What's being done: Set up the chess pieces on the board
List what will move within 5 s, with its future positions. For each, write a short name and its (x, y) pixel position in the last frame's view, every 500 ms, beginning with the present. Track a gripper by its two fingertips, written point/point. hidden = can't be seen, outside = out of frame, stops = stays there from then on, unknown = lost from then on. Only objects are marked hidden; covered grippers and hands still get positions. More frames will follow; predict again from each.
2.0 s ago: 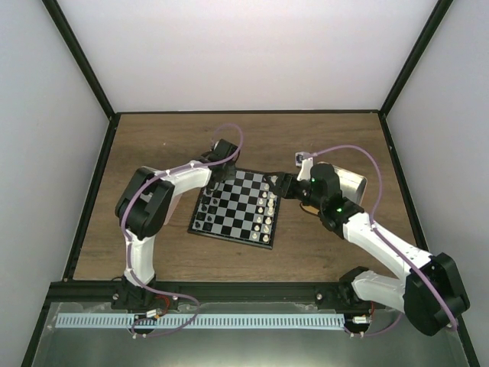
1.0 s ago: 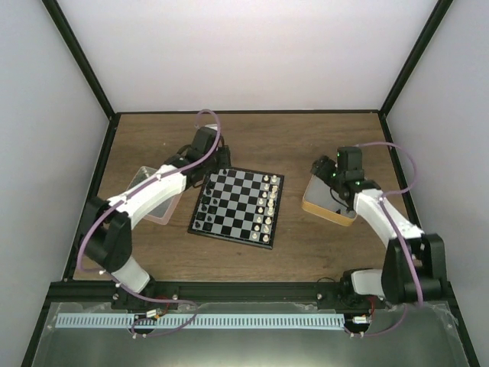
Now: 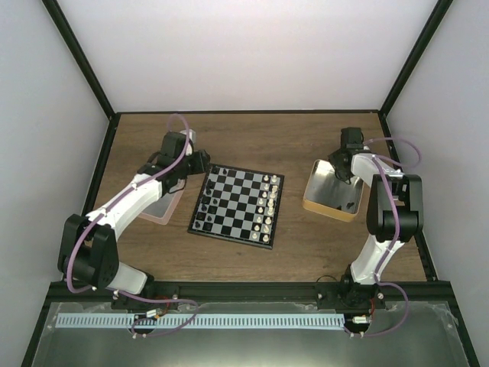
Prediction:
yellow metal tin: (334, 190) (332, 195) (330, 201) (329, 206) stops
black chess pawn: (339, 207) (342, 207) (345, 208) (348, 208) (347, 208) (347, 208) (347, 208) (346, 207) (340, 201) (310, 172) (275, 173)
robot's left gripper: (195, 158)/(209, 157) (195, 159)/(208, 157) (197, 158)/(210, 156) (198, 158)/(211, 156) (198, 158)/(210, 157) (197, 159)/(210, 157) (197, 159)/(210, 157) (197, 159)/(210, 158) (198, 159)/(211, 158) (208, 155)/(220, 154) (233, 169)/(237, 164)
robot's right gripper: (337, 162)/(342, 169) (323, 165)/(327, 169) (304, 182)/(309, 184) (300, 193)/(309, 195) (328, 177)/(340, 185) (328, 187)/(338, 194) (332, 195)/(338, 199) (333, 195)/(339, 198) (335, 194)/(338, 196) (315, 170)/(318, 172) (273, 179)/(274, 177)

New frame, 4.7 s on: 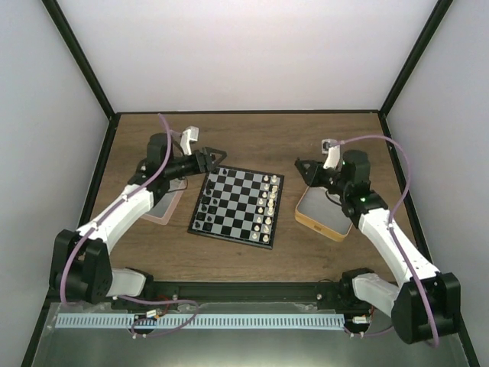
black chess pawn: (298, 160) (259, 183) (254, 184) (252, 183) (251, 182) hidden hidden (218, 192) stops
robot's left gripper: (216, 156)/(226, 154) (243, 174)/(244, 169) (251, 186)/(251, 183) (252, 188)/(252, 187) (249, 174)/(249, 174) (223, 178)/(223, 178) (222, 175)/(223, 175) (221, 175)/(224, 175) (222, 178)/(224, 178) (220, 178)/(224, 178) (217, 163)/(227, 164)
robot's right gripper: (296, 163)/(299, 163) (261, 187)/(261, 184) (252, 193)/(252, 191) (252, 195)/(252, 193) (251, 190)/(259, 179) (272, 174)/(291, 171) (274, 174)/(294, 173) (273, 175)/(294, 175) (275, 175)/(295, 175) (277, 176)/(298, 177) (309, 174)/(324, 181)

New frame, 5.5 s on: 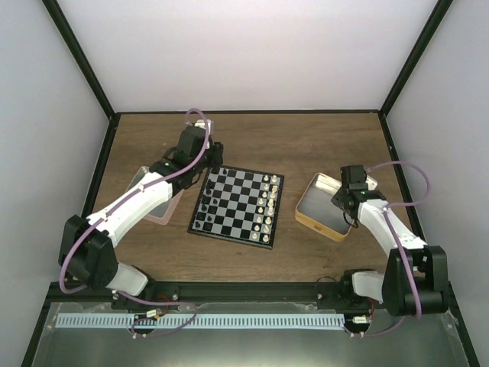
robot's left gripper: (209, 145)/(222, 146) (210, 147)/(223, 147) (209, 147)/(222, 148) (202, 141)/(216, 142) (179, 137)/(196, 135) (162, 136)/(180, 133) (161, 137)/(179, 133) (161, 137)/(179, 133) (161, 137)/(179, 133) (165, 136)/(184, 134) (165, 137)/(184, 134)
robot's right gripper: (343, 199)/(352, 206) (344, 202)/(351, 206) (346, 204)/(347, 205) (325, 186)/(327, 187) (249, 181)/(251, 181) (220, 188)/(221, 187) (219, 187)/(221, 187) (218, 186)/(221, 185) (215, 176)/(227, 174) (299, 168)/(312, 172) (341, 196)/(351, 200)

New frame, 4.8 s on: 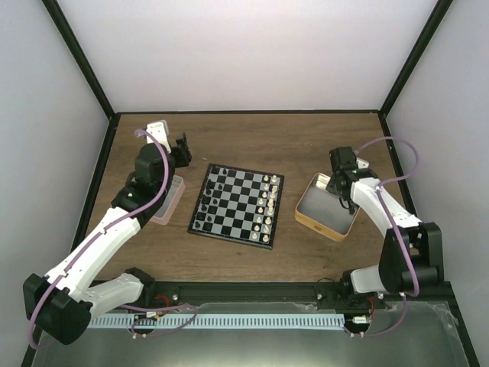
black chess piece: (352, 209) hidden hidden hidden hidden hidden hidden (295, 159) (256, 154) (246, 158) (247, 158)
robot's left gripper: (166, 137)/(184, 134) (164, 137)/(183, 134) (163, 137)/(183, 134) (163, 138)/(183, 134) (163, 137)/(182, 134) (165, 138)/(184, 135) (168, 139)/(188, 136) (225, 136)/(240, 139) (249, 151)/(254, 148) (250, 154)/(252, 151) (246, 156)/(248, 153)
robot's right gripper: (339, 187)/(350, 192) (342, 206)/(354, 210) (344, 203)/(355, 208) (342, 205)/(350, 209) (338, 205)/(346, 210) (340, 203)/(346, 207) (337, 200)/(341, 203) (290, 162)/(292, 163) (257, 158)/(258, 156) (245, 161)/(246, 158) (247, 161)/(249, 159)

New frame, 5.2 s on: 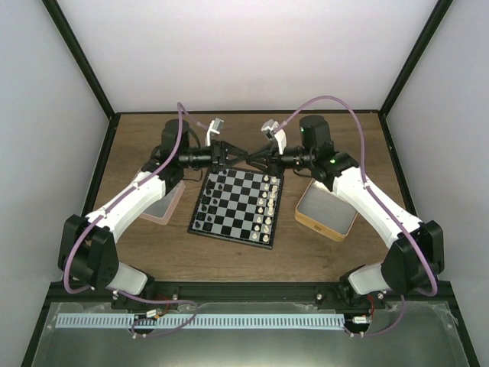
black chess piece: (247, 158) (240, 159) (220, 161) hidden (211, 182) stops
robot's left gripper: (246, 156)/(247, 154) (245, 157)/(245, 157) (216, 156)/(217, 156) (211, 168)/(211, 168) (211, 170)/(212, 170) (212, 170)/(213, 170) (211, 170)/(214, 170) (212, 171)/(214, 171) (212, 173)/(213, 173) (209, 163)/(220, 163) (200, 141)/(214, 141)
robot's right gripper: (247, 162)/(249, 159) (244, 165)/(250, 156) (259, 157)/(277, 151) (264, 160)/(284, 157) (265, 160)/(285, 158) (265, 161)/(285, 158) (266, 161)/(286, 159) (268, 162)/(289, 160) (269, 162)/(289, 160) (280, 157)/(301, 159) (341, 188)/(353, 195)

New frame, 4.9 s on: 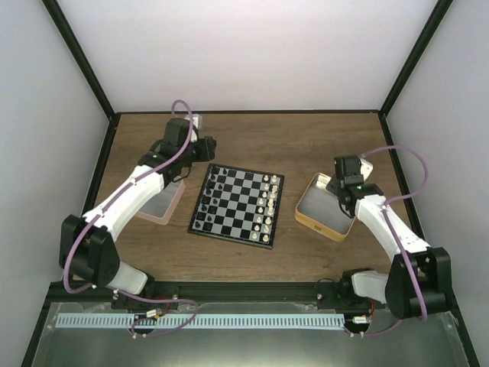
robot's left gripper: (201, 143)/(215, 143) (197, 145)/(212, 145) (194, 145)/(209, 145) (193, 146)/(208, 145) (194, 146)/(208, 146) (194, 146)/(209, 146) (194, 147)/(209, 146) (194, 147)/(209, 146) (195, 148)/(209, 147) (204, 145)/(218, 145) (224, 153)/(230, 150)
robot's right gripper: (337, 180)/(350, 189) (348, 198)/(355, 202) (353, 196)/(361, 201) (349, 194)/(353, 197) (342, 194)/(350, 199) (345, 197)/(355, 203) (346, 205)/(353, 210) (346, 204)/(352, 208) (346, 206)/(349, 209) (308, 177)/(311, 178) (245, 176)/(247, 173)

